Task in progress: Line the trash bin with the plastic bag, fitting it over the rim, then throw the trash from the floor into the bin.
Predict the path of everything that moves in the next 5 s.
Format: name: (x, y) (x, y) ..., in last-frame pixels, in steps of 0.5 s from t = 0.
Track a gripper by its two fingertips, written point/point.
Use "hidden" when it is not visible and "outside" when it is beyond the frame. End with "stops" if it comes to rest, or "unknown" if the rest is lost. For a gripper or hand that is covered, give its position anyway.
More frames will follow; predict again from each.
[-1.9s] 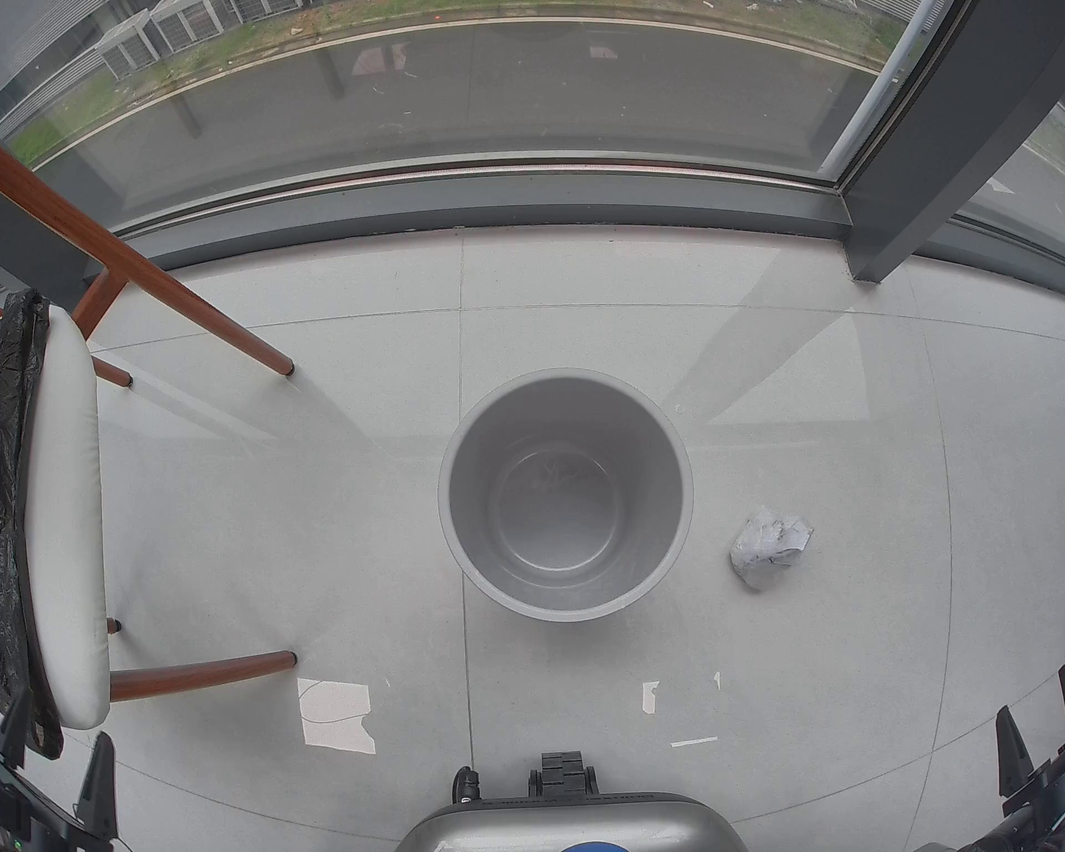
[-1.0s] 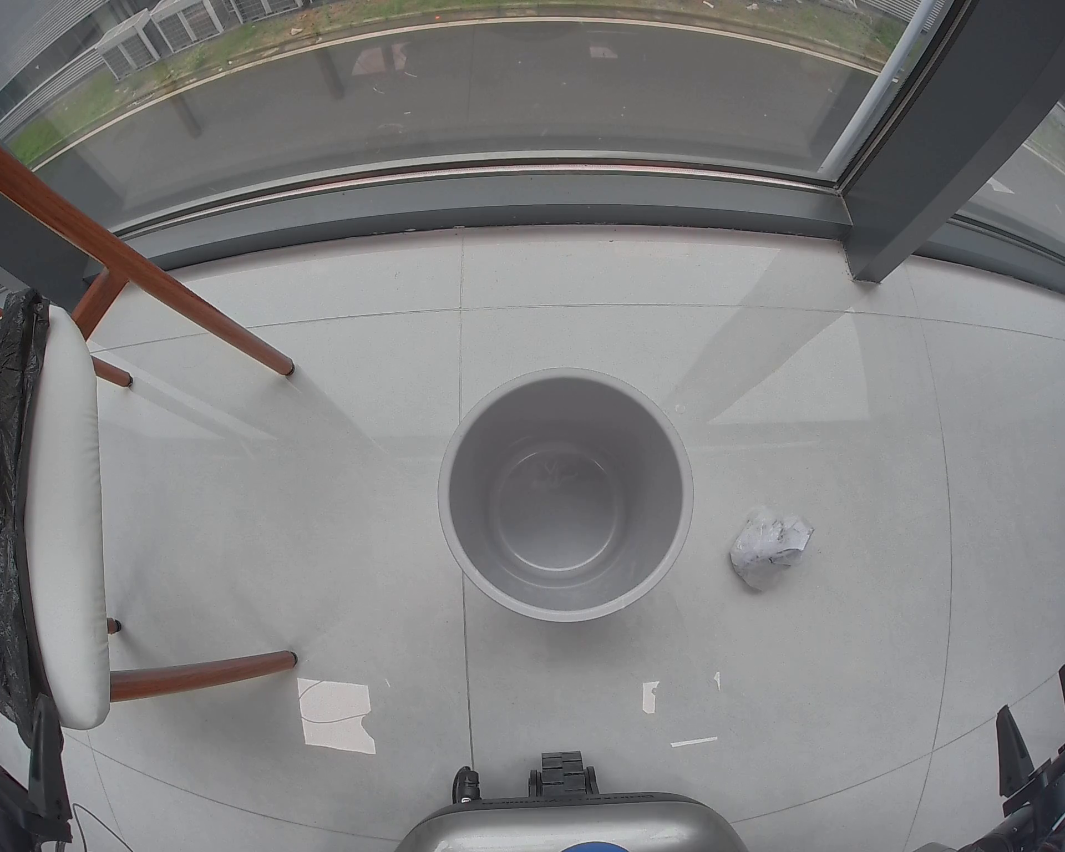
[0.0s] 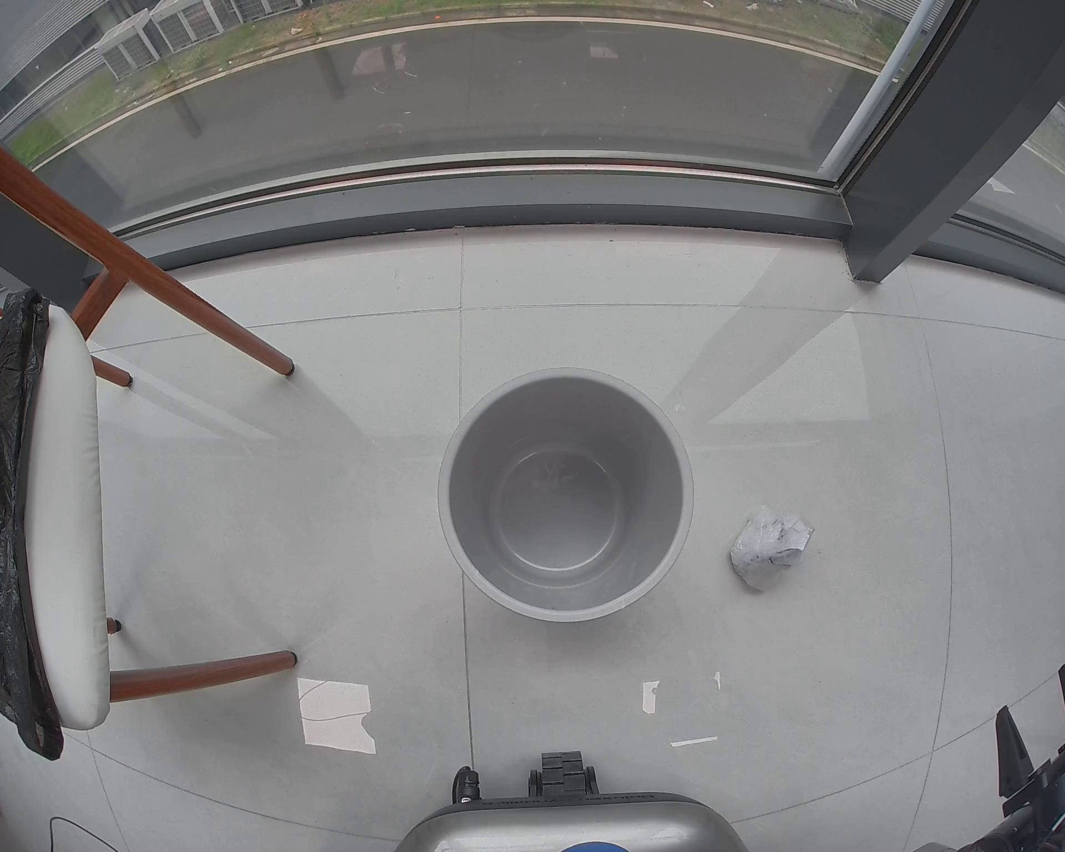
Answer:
black plastic bag: (17, 524) (17, 524) (17, 524) (17, 524) (17, 524) (17, 524) (21, 502) (25, 480) (35, 465) (50, 508) (71, 501)
robot's left gripper: outside outside outside/(23, 498) outside/(27, 490) outside/(44, 478) outside/(49, 475) (18, 490)/(21, 488) (14, 463)/(16, 462) (6, 442)/(6, 438) outside (43, 417)/(42, 416)

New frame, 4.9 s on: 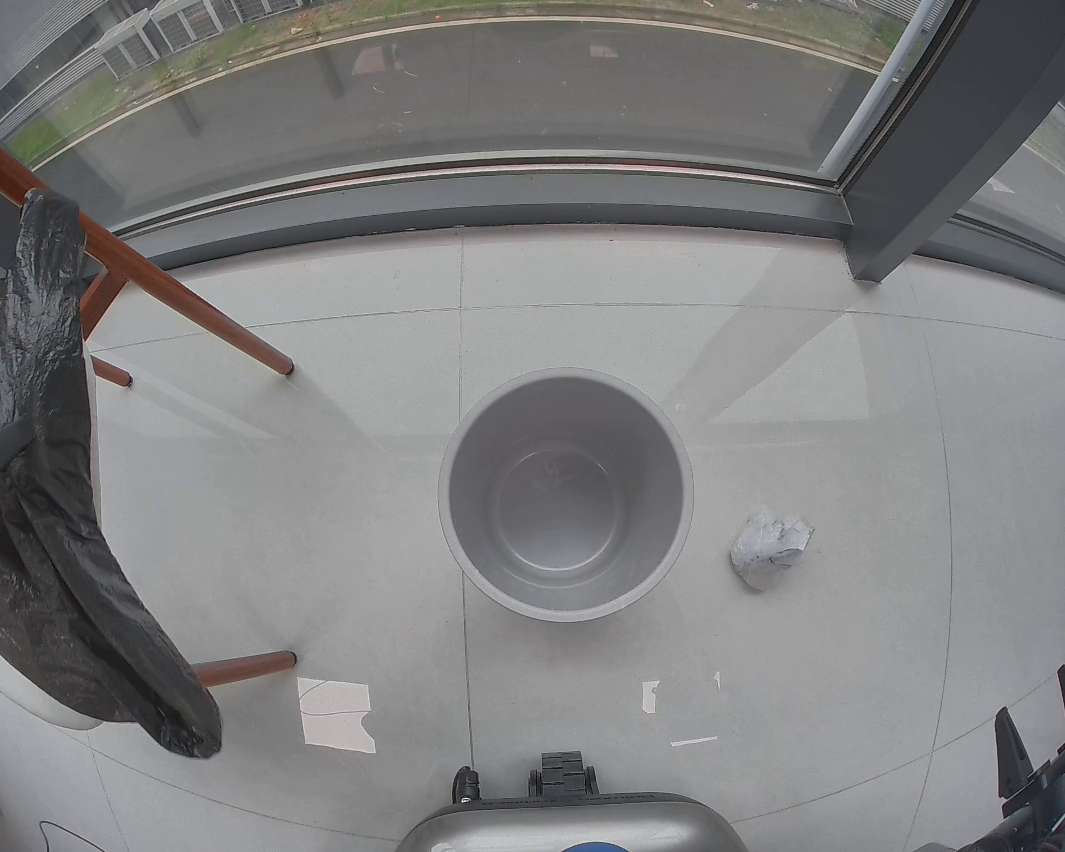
black plastic bag: (63, 508) (103, 473) (142, 438) (275, 443) (426, 431) (574, 408) (657, 486) (716, 547) (676, 534) (628, 505) (601, 496)
robot's left gripper: (28, 427)/(27, 426) (120, 361)/(121, 360) (198, 391)/(199, 389) (390, 459)/(394, 458) (576, 498)/(583, 501) (735, 469)/(743, 471) (821, 621)/(829, 624) (878, 627)/(884, 627) (800, 541)/(804, 538) (726, 526)/(729, 523) (699, 506)/(701, 503)

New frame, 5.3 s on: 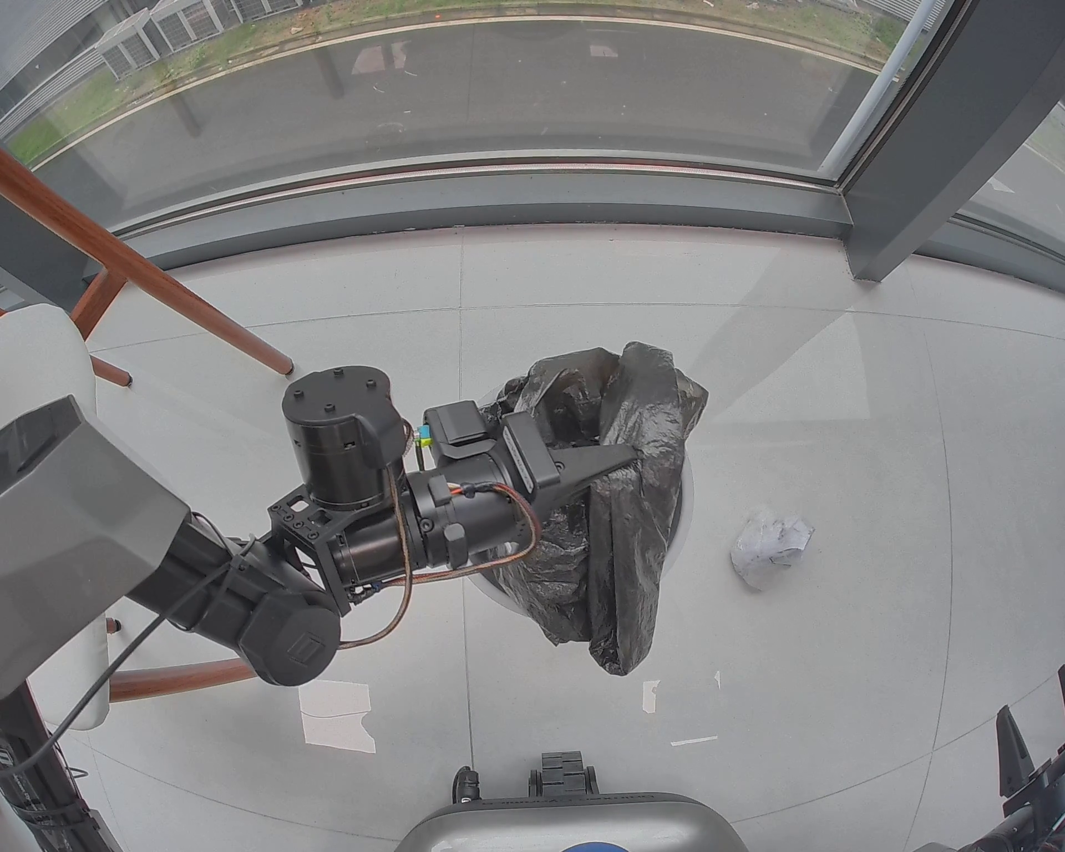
black plastic bag: (589, 494) (548, 473) (544, 475) (575, 505) (615, 549) (598, 518) (569, 497) (559, 502) (562, 506) (564, 513) (566, 519)
robot's left gripper: (629, 460)/(631, 456) (532, 377)/(533, 374) (487, 391)/(489, 388) (648, 492)/(651, 489) (737, 617)/(741, 615) (675, 502)/(678, 499) (588, 444)/(591, 441) (560, 465)/(565, 464) (592, 537)/(597, 540) (590, 546)/(594, 552) (569, 578)/(572, 585)
robot's right gripper: (1007, 707)/(1062, 671) (1006, 707)/(1062, 672) (1006, 707)/(1062, 672) (1006, 708)/(1061, 672) (1006, 707)/(1062, 672) (1006, 707)/(1062, 672) (1006, 707)/(1062, 672) (1005, 708)/(1061, 672) (1003, 710)/(1059, 672) (1053, 597)/outside (906, 405)/(948, 428)

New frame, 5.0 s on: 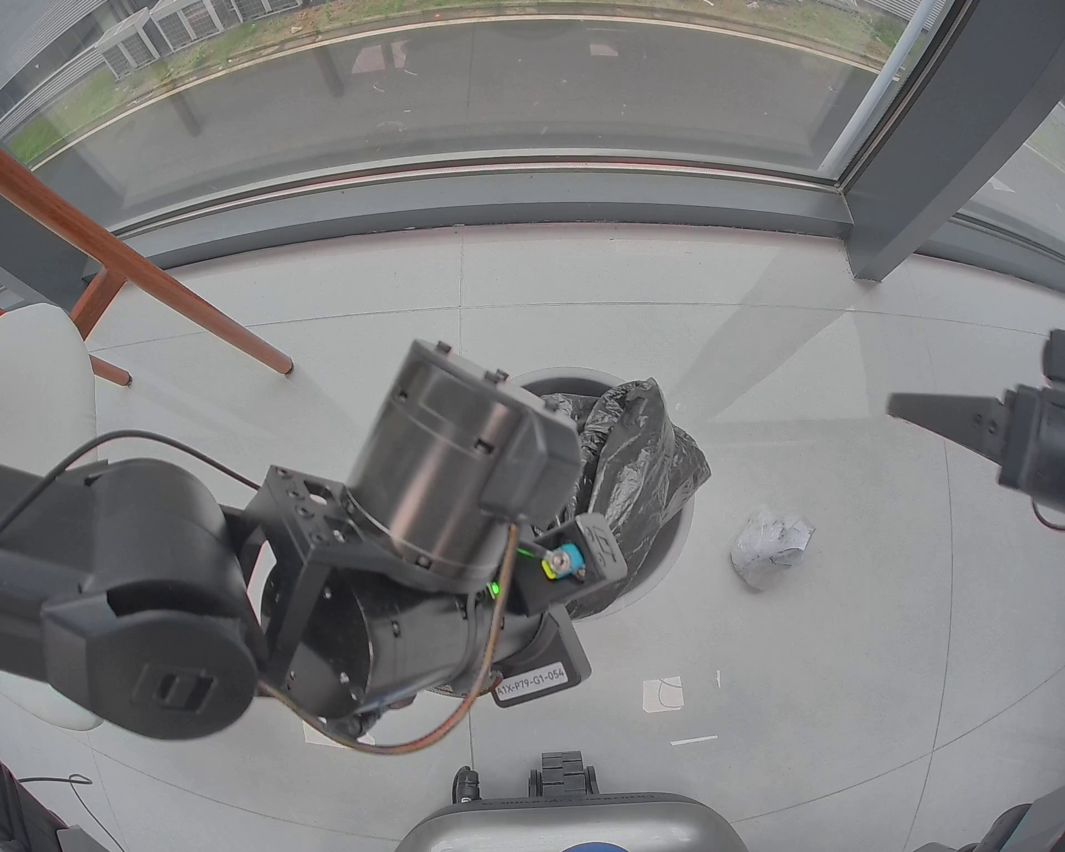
black plastic bag: (566, 519) (568, 524) (569, 529) (570, 532) (569, 532) (571, 526) (571, 525) (571, 525) (576, 528) (591, 538) (594, 524)
robot's left gripper: (569, 578)/(572, 585) (577, 614)/(579, 620) (585, 615)/(588, 622) (575, 583)/(578, 590) (582, 582)/(585, 588) (573, 556)/(576, 562) (575, 561)/(579, 567) (573, 553)/(577, 559) (581, 565)/(585, 570) (531, 534)/(611, 633) (518, 498)/(610, 591)
robot's right gripper: (906, 405)/(948, 428) (695, 413)/(775, 429) (654, 445)/(737, 444) (690, 492)/(771, 481) (690, 530)/(771, 505) (690, 541)/(770, 519) (677, 500)/(757, 486) (701, 503)/(705, 502) (704, 511)/(708, 510) (720, 525)/(723, 524) (726, 520)/(730, 519)

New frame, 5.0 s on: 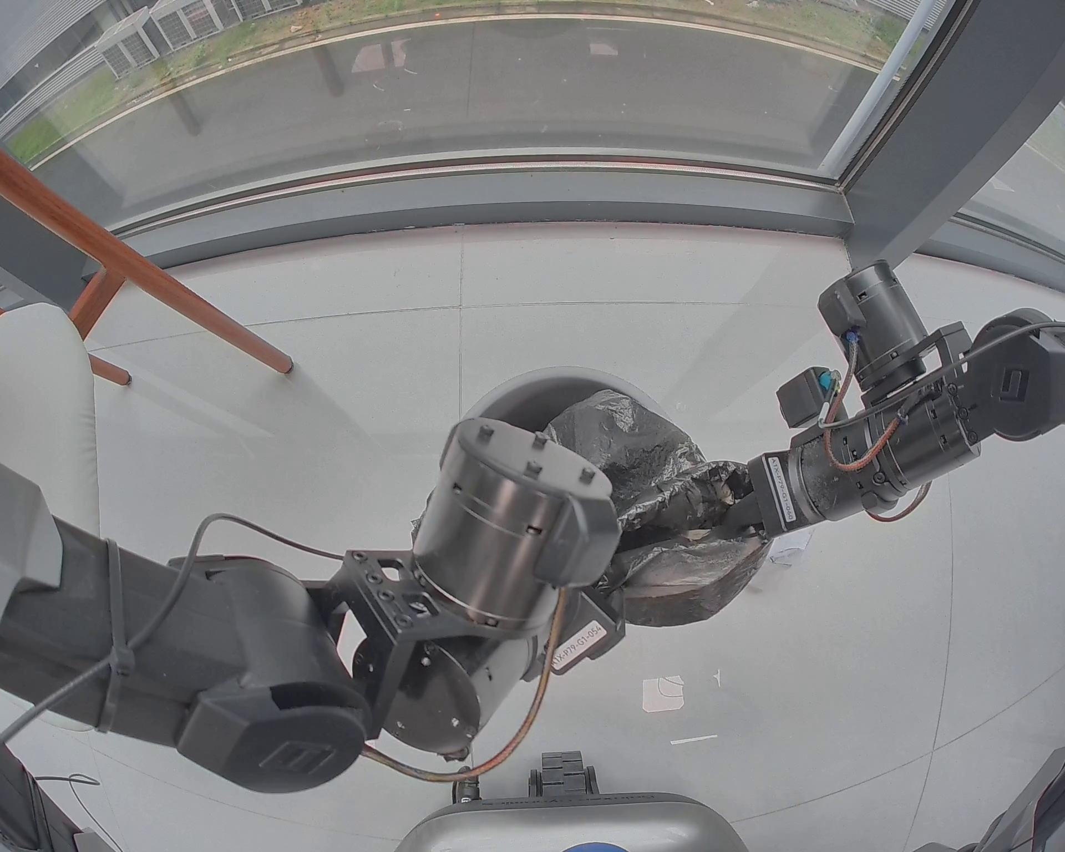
black plastic bag: (594, 524) (607, 529) (604, 528) (601, 530) (597, 531) (592, 528) (586, 526) (575, 500) (565, 474) stops
robot's left gripper: (518, 498)/(610, 591) (541, 545)/(643, 640) (538, 523)/(647, 606) (581, 547)/(589, 553) (608, 508)/(613, 511) (564, 450)/(569, 453) (550, 419)/(555, 421) (542, 362)/(547, 363) (517, 321)/(522, 322) (525, 323)/(530, 324) (513, 321)/(517, 323)
robot's right gripper: (726, 520)/(730, 519) (739, 515)/(742, 514) (735, 512)/(739, 511) (733, 522)/(737, 521) (735, 536)/(739, 535) (740, 549)/(743, 548) (730, 529)/(733, 529) (701, 459)/(705, 459) (679, 420)/(682, 420) (671, 392)/(732, 395) (724, 415)/(791, 417)

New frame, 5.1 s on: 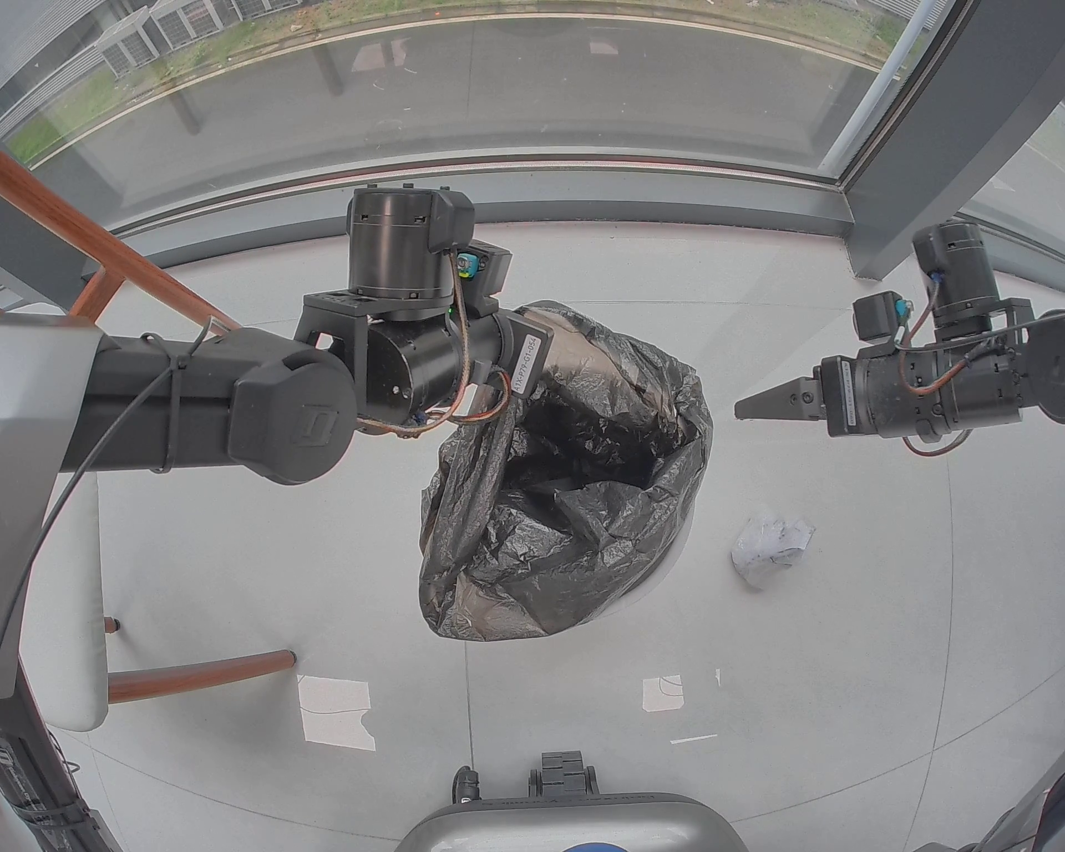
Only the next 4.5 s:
robot's left gripper: (512, 323)/(517, 325) (492, 300)/(530, 313) (443, 319)/(532, 364) (450, 383)/(533, 443) (459, 423)/(516, 465) (492, 409)/(496, 412) (420, 333)/(424, 335) (410, 355)/(436, 369) (404, 389)/(491, 450) (468, 447)/(561, 529)
robot's right gripper: (739, 409)/(805, 412) (788, 438)/(850, 437) (804, 438)/(864, 436) (799, 439)/(858, 435) (799, 440)/(858, 435) (803, 436)/(862, 431) (805, 433)/(864, 428) (813, 439)/(870, 434) (819, 446)/(875, 441) (842, 500)/(897, 493)

